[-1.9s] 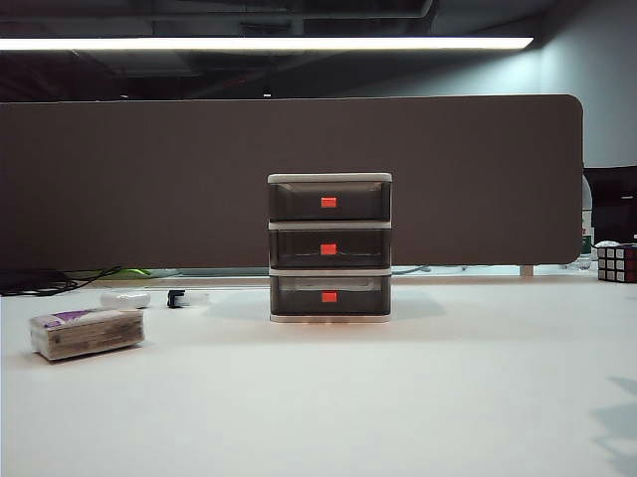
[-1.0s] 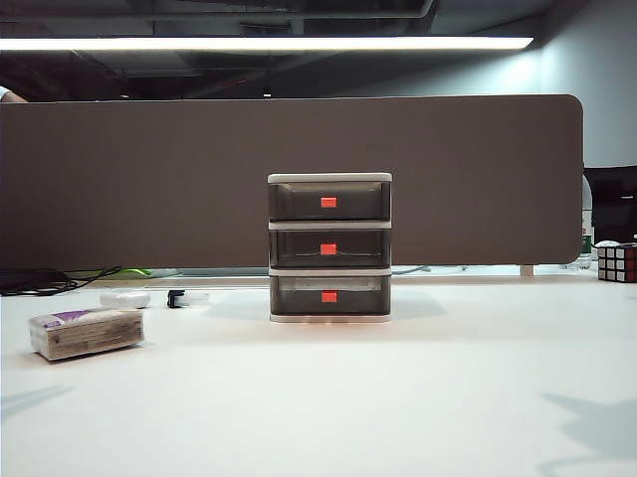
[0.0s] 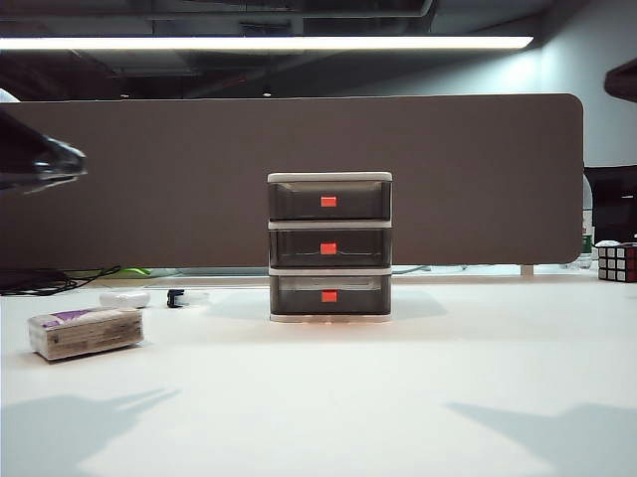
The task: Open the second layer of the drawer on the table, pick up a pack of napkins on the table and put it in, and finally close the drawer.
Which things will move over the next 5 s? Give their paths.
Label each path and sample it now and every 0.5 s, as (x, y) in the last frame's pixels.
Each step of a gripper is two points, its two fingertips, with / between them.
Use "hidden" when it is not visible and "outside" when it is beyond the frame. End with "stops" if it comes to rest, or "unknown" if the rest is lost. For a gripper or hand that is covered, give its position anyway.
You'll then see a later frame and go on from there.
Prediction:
robot's left gripper: (72, 174)/(80, 167) (181, 184)/(205, 170) (270, 154)/(294, 138) (265, 232)/(313, 209) (287, 226)/(347, 204) (318, 253)/(377, 237) (314, 261)/(372, 252) (299, 244)/(355, 241) (294, 247)/(349, 242) (301, 244)/(348, 238) (313, 244)/(351, 239)
robot's right gripper: (617, 72)/(617, 72) (600, 87)/(600, 87) (513, 82)/(513, 82) (427, 127)/(427, 127) (410, 120)/(410, 120) (399, 141)/(399, 141) (388, 165)/(389, 165) stops

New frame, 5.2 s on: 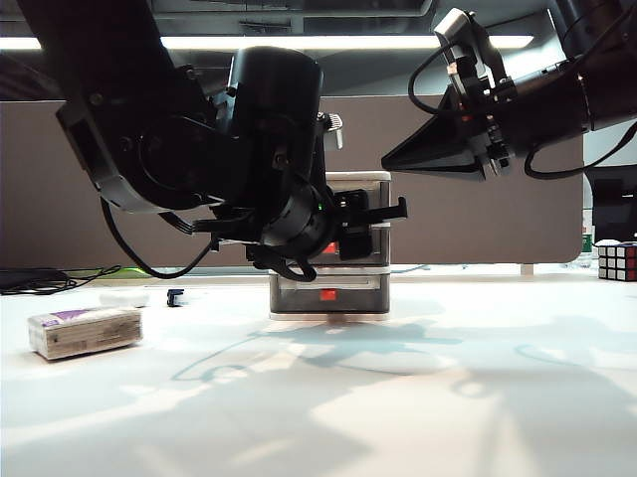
robot's left gripper: (313, 244)/(351, 240) (311, 250)/(349, 246) (316, 244)/(341, 241) (326, 241)/(332, 241) (325, 241)/(330, 241) (332, 241)/(337, 241) (330, 244)/(334, 244) (320, 254)/(355, 251) (311, 252)/(345, 246) (320, 256)/(354, 249) (322, 252)/(354, 245)
robot's right gripper: (386, 162)/(386, 163) (386, 163)/(386, 163) (386, 164)/(386, 164) (386, 164)/(386, 164) (386, 162)/(386, 162) (363, 185)/(363, 185) (354, 188)/(354, 188) stops

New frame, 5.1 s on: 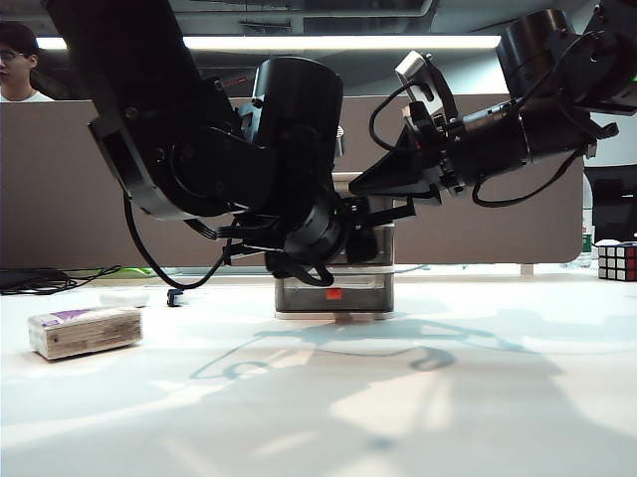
translucent second drawer with red handle: (334, 246) (335, 246) (337, 247) (334, 248) (326, 249) (320, 253) (317, 255) stops
robot's left gripper: (325, 250)/(351, 245) (333, 245)/(338, 244) (335, 246)/(340, 245) (327, 244)/(333, 243) (318, 253)/(324, 251) (306, 257)/(312, 255) (305, 277)/(325, 271) (137, 220)/(187, 229) (3, 261)/(36, 292) (22, 237)/(62, 251) (42, 289)/(88, 296)

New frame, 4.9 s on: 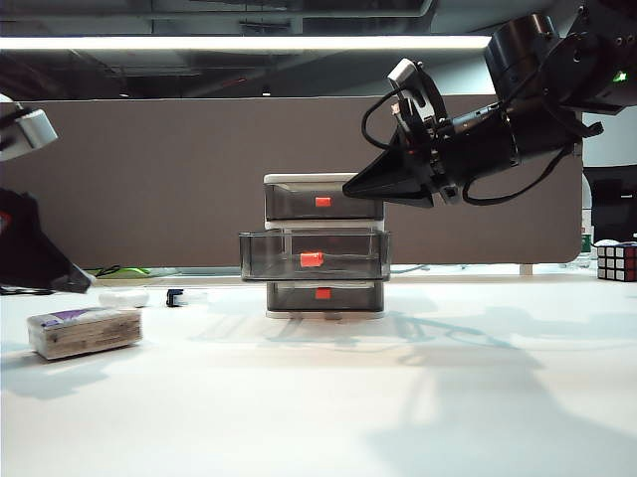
pack of napkins: (87, 333) (87, 333) (86, 332) (110, 282) (211, 167) (290, 178) (321, 231) (324, 251) stops
robot's left gripper: (37, 285)/(83, 291) (57, 322)/(103, 330) (80, 337)/(124, 349) (105, 320)/(127, 324) (222, 155)/(240, 156) (321, 191)/(338, 192) (325, 206)/(350, 209) (301, 153)/(310, 150) (290, 257)/(292, 256) (303, 256)/(305, 256) (309, 257)/(311, 257)
robot's right gripper: (347, 190)/(347, 190) (347, 192)/(347, 192) (347, 192)/(347, 192) (347, 192)/(347, 192) (347, 187)/(347, 187) (357, 150)/(357, 150) (362, 153)/(362, 153) (360, 138)/(360, 138) (341, 121)/(341, 121) (331, 166)/(331, 166) (331, 173)/(331, 173)

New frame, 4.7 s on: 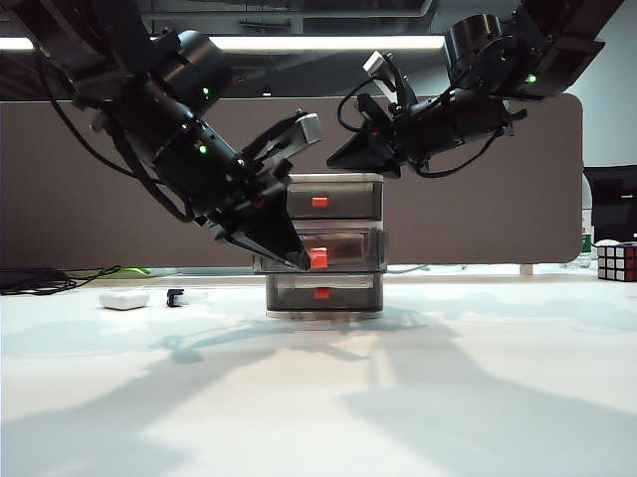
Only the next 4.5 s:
robot's left gripper: (306, 264)/(309, 263) (308, 247)/(311, 247) (297, 229)/(300, 229) (153, 124)/(156, 124) (61, 132)/(65, 131) (23, 137)/(27, 135) (22, 149)/(26, 147) outside outside outside
robot's right gripper: (331, 172)/(331, 172) (331, 173)/(331, 173) (334, 165)/(334, 165) (400, 28)/(400, 28) (561, 37)/(561, 37) outside outside outside outside outside

